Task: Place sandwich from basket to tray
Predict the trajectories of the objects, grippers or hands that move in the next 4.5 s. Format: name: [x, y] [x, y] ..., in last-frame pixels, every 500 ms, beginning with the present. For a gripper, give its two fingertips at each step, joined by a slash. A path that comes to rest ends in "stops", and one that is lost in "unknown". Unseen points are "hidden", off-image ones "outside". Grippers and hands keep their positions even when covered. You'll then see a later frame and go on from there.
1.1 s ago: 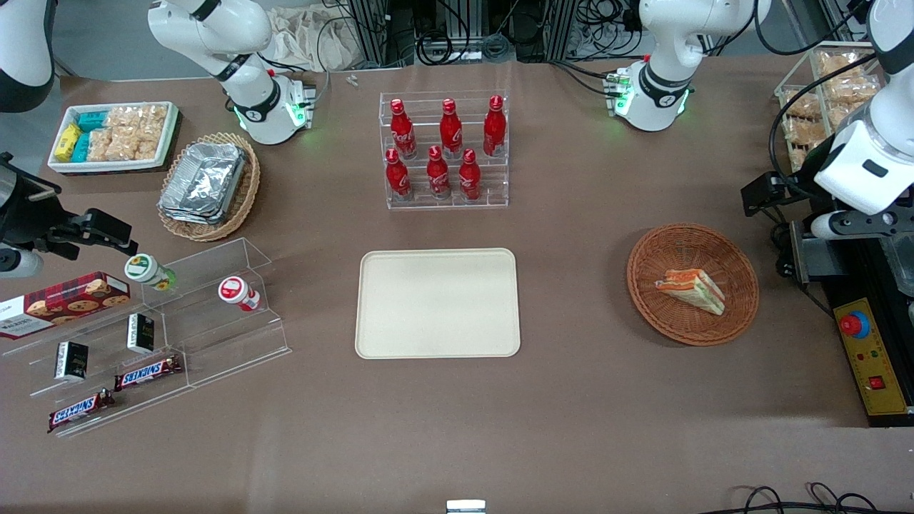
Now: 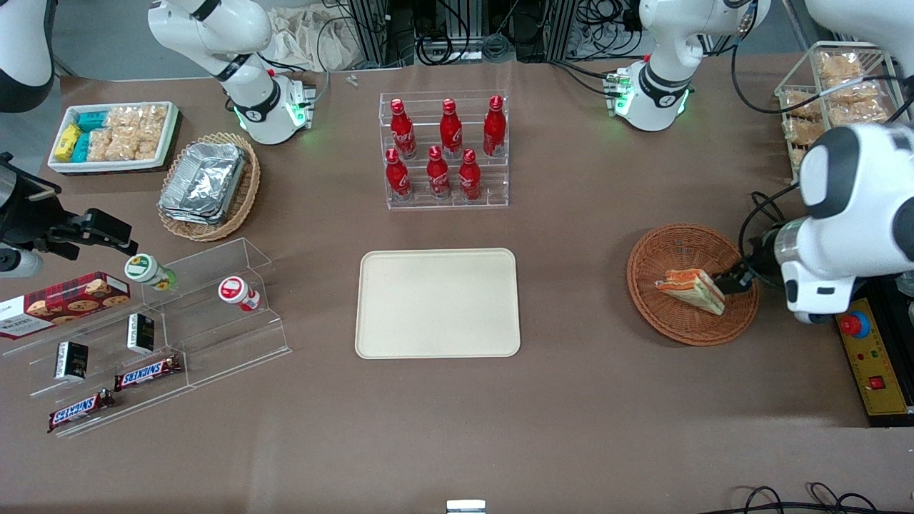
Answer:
wrapped triangular sandwich: [693, 290] [693, 290] [693, 290] [698, 282] [638, 276] [568, 270] [537, 280] [506, 291] [493, 296] [493, 296]
right gripper: [748, 290]/[756, 271] [711, 300]/[721, 283] [694, 300]/[706, 283] [700, 294]/[709, 278] [635, 284]/[652, 276] [557, 274]/[584, 274] [526, 286]/[552, 286] [495, 298]/[519, 298] [532, 294]/[558, 294] [621, 278]/[651, 278]

